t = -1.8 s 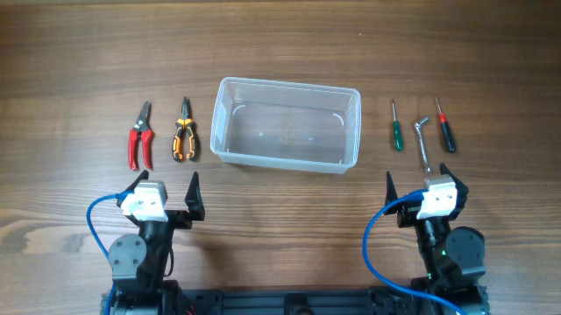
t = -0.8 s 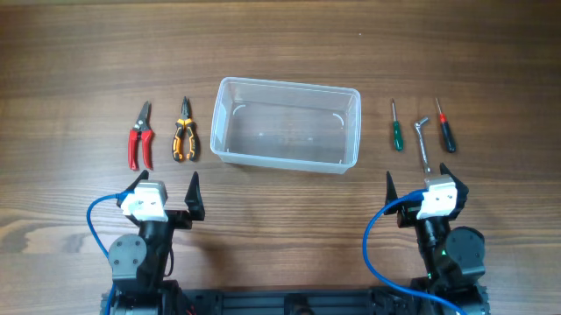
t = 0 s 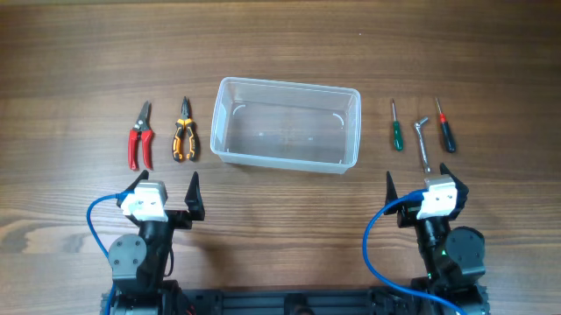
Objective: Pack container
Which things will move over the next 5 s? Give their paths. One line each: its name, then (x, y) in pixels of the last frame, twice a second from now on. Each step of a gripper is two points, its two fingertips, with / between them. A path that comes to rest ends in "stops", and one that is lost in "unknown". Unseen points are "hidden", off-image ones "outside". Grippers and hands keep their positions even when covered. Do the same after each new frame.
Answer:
robot's right gripper: (390, 173)/(439, 165) (390, 173)/(439, 165) (390, 173)/(439, 165) (390, 173)/(439, 165) (390, 173)/(439, 165) (390, 173)/(439, 165) (390, 173)/(439, 165) (393, 167)/(444, 161) (404, 81)/(457, 76) (390, 81)/(426, 78) (395, 110)/(414, 108)

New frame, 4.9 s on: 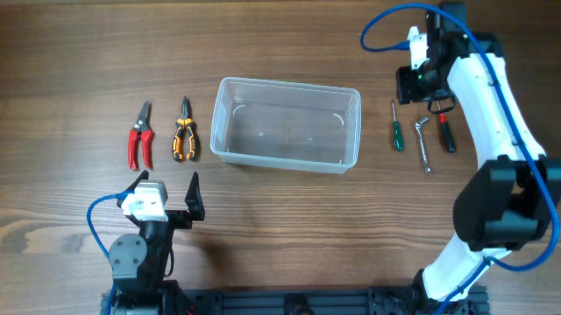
clear plastic container: (286, 124) (286, 124) (286, 124) (286, 124) (286, 124) (286, 124) (286, 125) (286, 130) (286, 138) stops
green screwdriver: (396, 129) (396, 129) (396, 129) (400, 118) hidden hidden hidden (287, 152) stops
robot's right gripper: (399, 97)/(419, 94) (389, 130)/(407, 128) (388, 132)/(405, 130) (396, 135)/(398, 135) (413, 31)/(415, 31) (262, 104)/(263, 101) (289, 145)/(290, 143) (293, 164)/(299, 143) (297, 96)/(310, 83) (438, 103)/(453, 102) (422, 140)/(434, 139)

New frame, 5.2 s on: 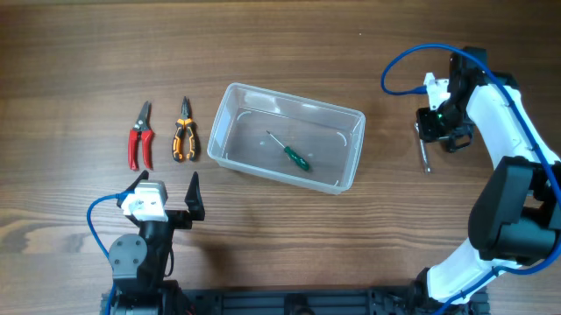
silver socket wrench: (422, 144) (423, 144) (425, 144) hidden hidden (299, 138) stops
robot's right gripper: (422, 136)/(434, 134) (415, 146)/(425, 145) (423, 144)/(423, 144) (432, 61)/(432, 61) (314, 99)/(314, 98) (300, 139)/(300, 138) (292, 149)/(301, 136) (396, 60)/(425, 49) (465, 129)/(488, 131) (442, 145)/(458, 145) (445, 135)/(448, 134)

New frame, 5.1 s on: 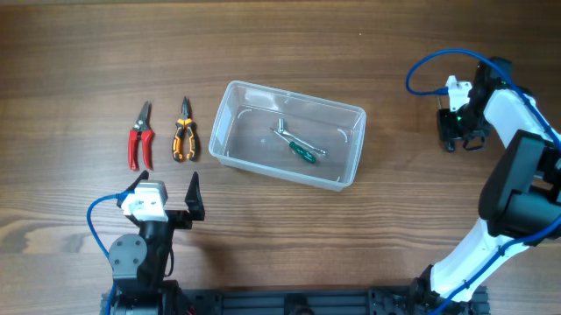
red and black screwdriver: (445, 128) (388, 136) (331, 145) (287, 154) (282, 161) (278, 164) stops
robot's left gripper: (149, 171)/(195, 174) (149, 171)/(195, 174) (149, 171)/(195, 174) (149, 171)/(195, 174) (149, 171)/(195, 174) (149, 171)/(195, 174) (153, 172)/(198, 175) (129, 141)/(179, 138) (144, 119)/(188, 120) (169, 132)/(179, 133) (173, 141)/(184, 140)
robot's right gripper: (443, 134)/(446, 134) (411, 75)/(413, 74) (307, 115)/(308, 112) (292, 159)/(293, 157) (284, 160)/(292, 147) (341, 29)/(389, 6) (437, 20)/(490, 21) stops

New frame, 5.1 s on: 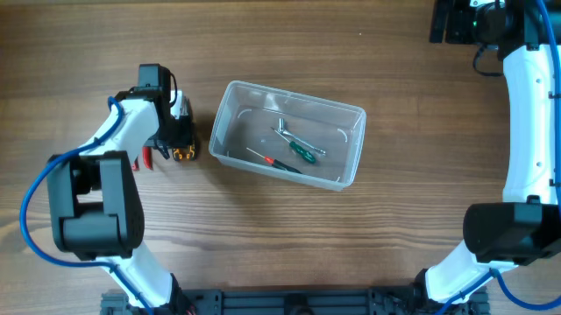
orange and black pliers: (185, 133) (187, 130) (179, 54) (255, 83) (270, 120) (282, 149) stops
robot's left gripper: (174, 141)/(184, 141) (180, 138)/(182, 138) (141, 42)/(143, 42) (258, 88)/(259, 89) (276, 126)/(276, 127) (276, 133)/(277, 148) (232, 27)/(249, 43) (118, 107)/(141, 102) (147, 156)/(165, 149) (144, 148)/(164, 143) (143, 149)/(160, 145)

